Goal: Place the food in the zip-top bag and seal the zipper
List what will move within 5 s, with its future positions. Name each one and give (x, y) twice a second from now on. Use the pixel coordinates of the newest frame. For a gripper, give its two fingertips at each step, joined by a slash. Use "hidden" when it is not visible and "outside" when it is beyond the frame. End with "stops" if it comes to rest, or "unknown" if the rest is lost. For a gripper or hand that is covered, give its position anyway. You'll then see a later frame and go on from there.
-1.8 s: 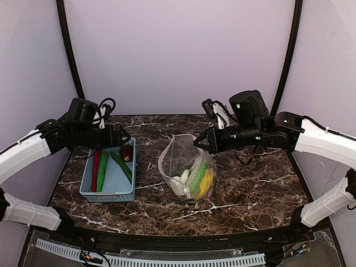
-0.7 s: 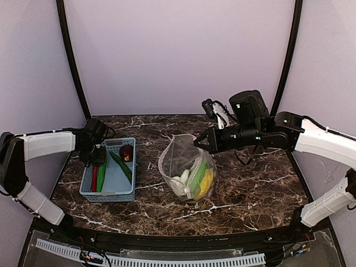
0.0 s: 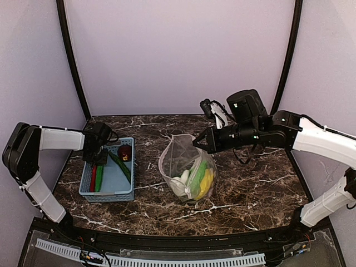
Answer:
red chili pepper: (93, 172) (93, 172) (96, 159) (120, 159) (152, 192) (169, 183) (175, 180) (168, 182) (165, 181) stops
clear zip-top bag: (187, 169) (187, 169) (187, 169) (187, 169) (188, 169) (188, 169) (190, 170) (189, 177) (189, 178) (189, 175) (189, 175)
left gripper: (91, 166)/(98, 165) (92, 162)/(96, 161) (98, 137)/(97, 133) (128, 138)/(127, 134) (169, 167)/(170, 163) (183, 161)/(185, 157) (190, 162)/(192, 158) (184, 171)/(187, 168) (182, 173)/(186, 169) (172, 174)/(177, 168) (142, 195)/(146, 189)
right gripper: (193, 144)/(193, 142) (191, 145)/(191, 142) (191, 145)/(191, 142) (191, 144)/(191, 141) (190, 144)/(190, 141) (190, 144)/(190, 142) (190, 149)/(190, 147) (189, 158)/(189, 156) (190, 162)/(190, 160) (190, 162)/(190, 159) (188, 160)/(188, 158)

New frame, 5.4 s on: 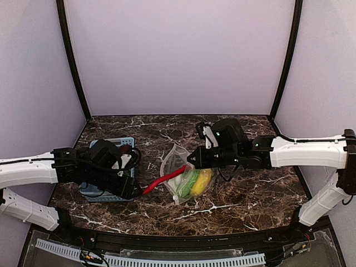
red chili pepper: (165, 178) (164, 173) (164, 168) (166, 165) (173, 163) (179, 163) (183, 167) (186, 170) stops
left gripper: (140, 195)/(143, 190) (141, 191)/(144, 186) (143, 186)/(145, 182) (147, 181)/(149, 177) (157, 176)/(158, 172) (165, 173)/(167, 169) (170, 172)/(174, 167) (161, 165)/(165, 160) (128, 157)/(129, 151) (108, 173)/(113, 168) (100, 181)/(108, 177)
right gripper: (187, 160)/(187, 158) (185, 157)/(185, 155) (183, 153)/(183, 151) (180, 152)/(180, 150) (176, 154)/(176, 152) (175, 155)/(175, 152) (177, 153)/(177, 151) (179, 152)/(179, 150) (179, 153)/(179, 150) (181, 151)/(181, 149) (182, 150)/(182, 148)

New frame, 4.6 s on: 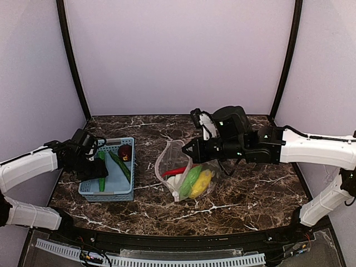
long bright green cucumber: (101, 171) (101, 171) (102, 170) (101, 170) (112, 170) (132, 169) (150, 169) (156, 177) (164, 177) (172, 176) (180, 175)
left gripper: (102, 177)/(108, 173) (100, 182)/(108, 178) (98, 185)/(107, 183) (98, 185)/(105, 184) (107, 187)/(113, 185) (122, 189)/(127, 186) (136, 192)/(140, 188) (142, 198)/(145, 194) (149, 194)/(153, 190) (157, 190)/(161, 186) (164, 185)/(167, 181)
right gripper: (182, 150)/(182, 148) (182, 150)/(182, 148) (183, 150)/(183, 147) (184, 149)/(184, 147) (185, 149)/(185, 147) (185, 149)/(185, 146) (186, 149)/(186, 146) (186, 149)/(186, 146) (182, 153)/(182, 151) (177, 159)/(177, 156) (173, 164)/(173, 161)

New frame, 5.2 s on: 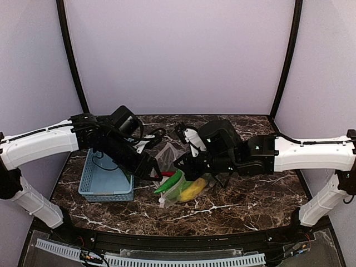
red chili pepper: (185, 174) (181, 170) (181, 170) (181, 171) (183, 171) (184, 163) (185, 165) (192, 160) (200, 163) stops
long bright green cucumber: (180, 175) (185, 170) (185, 170) (185, 170) (187, 170) (188, 160) (187, 160) (194, 155) (198, 159) stops
clear zip-top bag: (185, 176) (182, 173) (182, 173) (183, 173) (185, 174) (181, 164) (179, 163) (187, 158) (197, 160) (200, 162) (200, 162)
left gripper: (159, 181)/(162, 177) (145, 195)/(148, 191) (150, 185)/(152, 183) (152, 177)/(154, 175) (156, 175)/(157, 172) (167, 154)/(168, 151) (176, 147)/(177, 145) (181, 143)/(182, 140) (172, 151)/(174, 147) (171, 161)/(174, 157) (176, 169)/(178, 165)
right gripper: (174, 164)/(174, 162) (180, 159)/(180, 157) (179, 160)/(179, 157) (179, 159)/(179, 157) (180, 159)/(180, 157) (186, 144)/(186, 142) (188, 143)/(188, 141) (196, 138)/(196, 136) (202, 136)/(202, 134) stops

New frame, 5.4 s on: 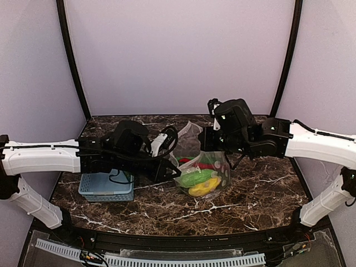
red chili pepper: (201, 165) (202, 161) (200, 163) (200, 163) (200, 163) (200, 165) (197, 166) (188, 166) (180, 169) (177, 172) (176, 172)
long bright green cucumber: (198, 162) (199, 161) (197, 163) (198, 163) (198, 163) (198, 165) (195, 166) (186, 166) (177, 169) (175, 171) (174, 172)
clear zip-top bag: (200, 162) (200, 162) (199, 164) (199, 165) (199, 166) (199, 167) (195, 169) (186, 171) (177, 174) (174, 177) (174, 177)
left gripper: (179, 176)/(181, 172) (181, 165)/(182, 162) (181, 168)/(182, 166) (180, 170)/(181, 167) (180, 170)/(181, 167) (180, 170)/(181, 167) (176, 168)/(177, 166) (165, 164)/(166, 162) (154, 165)/(155, 162) (150, 168)/(151, 165) (150, 168)/(151, 165)
right gripper: (199, 138)/(199, 135) (205, 122)/(206, 118) (205, 121)/(207, 117) (201, 122)/(202, 119) (196, 123)/(196, 120) (194, 124)/(194, 122) (199, 122)/(199, 119) (212, 114)/(212, 111) (210, 129)/(212, 124) (200, 145)/(204, 136) (194, 156)/(195, 152)

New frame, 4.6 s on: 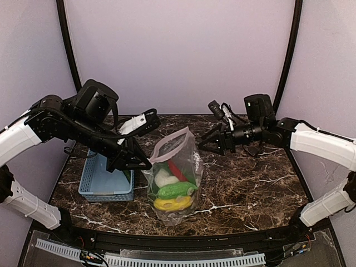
red chili pepper: (177, 172) (176, 172) (194, 179) (204, 182) (206, 182) (206, 184) (205, 185) (207, 184) (210, 182) stops
long bright green cucumber: (175, 172) (174, 172) (192, 174) (201, 176) (203, 177) (204, 178) (203, 179) (205, 178) (208, 177) stops
clear zip-top bag: (174, 177) (174, 177) (190, 180) (199, 180) (200, 181) (199, 184) (199, 185) (200, 182) (203, 178) stops
left gripper: (150, 168)/(151, 165) (150, 168)/(151, 165) (163, 167)/(164, 165) (170, 168)/(171, 165) (171, 170)/(172, 167) (172, 173)/(174, 170) (173, 174)/(174, 172) (171, 175)/(170, 166) (172, 172)/(168, 157) (177, 164)/(173, 155) (176, 161)/(174, 155)
right gripper: (198, 147)/(202, 137) (192, 160)/(193, 157) (212, 169)/(212, 167) (228, 161)/(230, 152) (215, 157)/(217, 141) (192, 166)/(193, 150) (190, 169)/(190, 159) (194, 167)/(194, 164) (200, 162)/(200, 159) stops

